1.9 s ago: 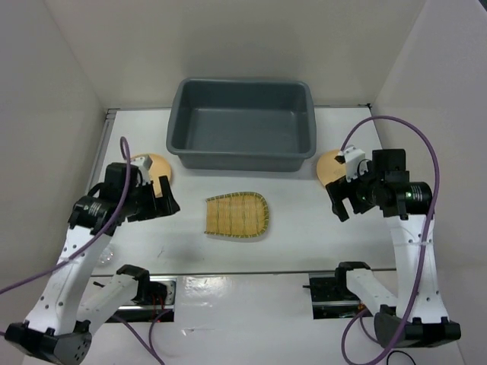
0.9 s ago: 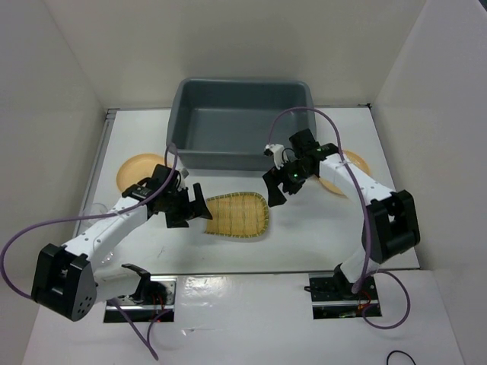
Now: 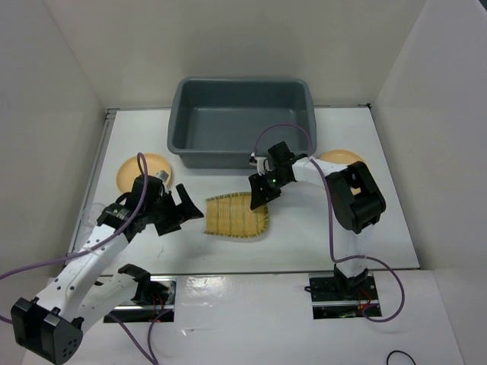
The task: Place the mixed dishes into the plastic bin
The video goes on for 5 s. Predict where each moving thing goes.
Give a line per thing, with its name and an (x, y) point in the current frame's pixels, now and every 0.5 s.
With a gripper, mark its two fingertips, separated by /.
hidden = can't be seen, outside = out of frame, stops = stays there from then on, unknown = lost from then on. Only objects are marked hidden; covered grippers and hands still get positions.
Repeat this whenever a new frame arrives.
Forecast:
woven bamboo tray: (237, 215) (241, 211) (240, 154) (247, 122) (256, 131) (257, 128) stops
round orange plate: (343, 173) (343, 173) (343, 173) (343, 173) (343, 173) (343, 173) (343, 173) (343, 173) (343, 173) (339, 176) (361, 140)
robot's left gripper: (181, 226)/(202, 215) (179, 228)/(199, 216) (170, 225)/(190, 214) (168, 226)/(188, 215) (168, 228)/(189, 217) (168, 228)/(188, 216) (158, 199)/(182, 189) (150, 192)/(177, 188) (149, 190)/(177, 185) stops
robot's right gripper: (251, 209)/(259, 205) (256, 209)/(257, 209) (257, 126)/(258, 124) (272, 116)/(273, 115) (274, 120)/(275, 120) (276, 114)/(281, 112) (282, 116)/(301, 108) (377, 143)/(400, 147) (360, 181)/(377, 190) (359, 189)/(359, 189) (380, 157)/(380, 157)

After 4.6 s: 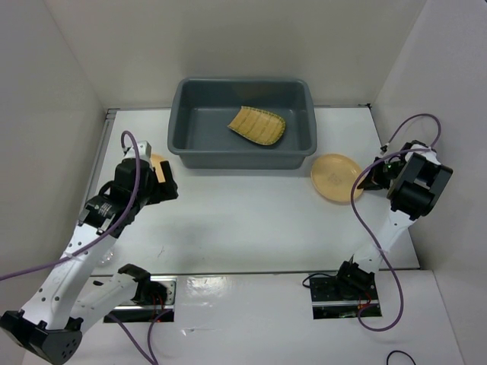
round orange plate: (337, 178) (371, 125) (295, 112) (265, 109) (264, 114) (264, 118) stops
round orange plate: (144, 176) (144, 176) (144, 176) (144, 176) (144, 176) (144, 176) (144, 176) (144, 176) (144, 176) (147, 172) (135, 145)
robot's left gripper: (148, 190)/(175, 185) (145, 189)/(173, 184) (148, 189)/(175, 185) (150, 190)/(178, 186) (154, 191)/(181, 188) (150, 191)/(178, 186) (138, 189)/(161, 173) (124, 175)/(140, 155) (110, 192)/(127, 175) (121, 192)/(129, 185) (120, 161)/(120, 161)
robot's right gripper: (359, 189)/(359, 189) (398, 132)/(398, 132) (315, 88)/(315, 88) (286, 106)/(286, 106) (285, 115)/(286, 115) (282, 116)/(291, 114) (308, 96)/(322, 93) (336, 86)/(362, 77) (335, 98)/(361, 89) stops

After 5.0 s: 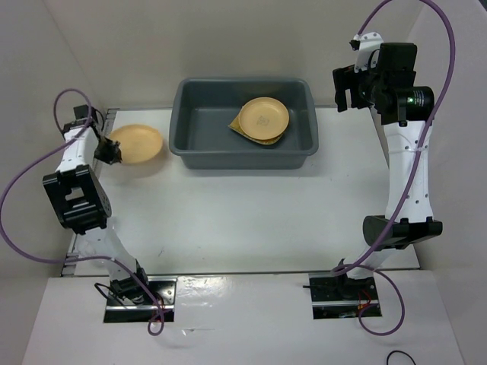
round orange plate: (135, 144) (192, 59) (246, 74) (262, 101) (264, 112) stops
clear plastic cup: hidden (98, 218) (98, 218) (98, 218) (98, 218) (98, 218) hidden hidden hidden (177, 82) (204, 123)
robot's left gripper: (120, 161)/(120, 161) (148, 36)/(148, 36) (242, 110)/(242, 110) (245, 120)/(245, 120) (241, 128)/(247, 119) (166, 84)/(189, 66) (106, 187)/(125, 169) (100, 211)/(116, 195) (105, 208)/(105, 208) (120, 95)/(120, 95) (220, 124)/(220, 124)
robot's right gripper: (336, 99)/(364, 90) (338, 98)/(367, 89) (343, 99)/(372, 90) (345, 105)/(373, 96) (344, 109)/(371, 100) (340, 110)/(367, 100) (331, 111)/(359, 100) (332, 111)/(361, 100) (332, 111)/(361, 101) (332, 112)/(361, 102) (333, 116)/(362, 106)

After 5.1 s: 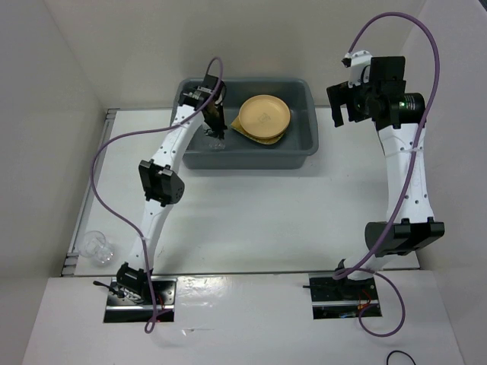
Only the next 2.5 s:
robot's left gripper: (221, 137)/(221, 137) (215, 148)/(218, 148) (181, 99)/(201, 93) (90, 197)/(112, 178) (96, 232)/(110, 212) (99, 236)/(113, 217)

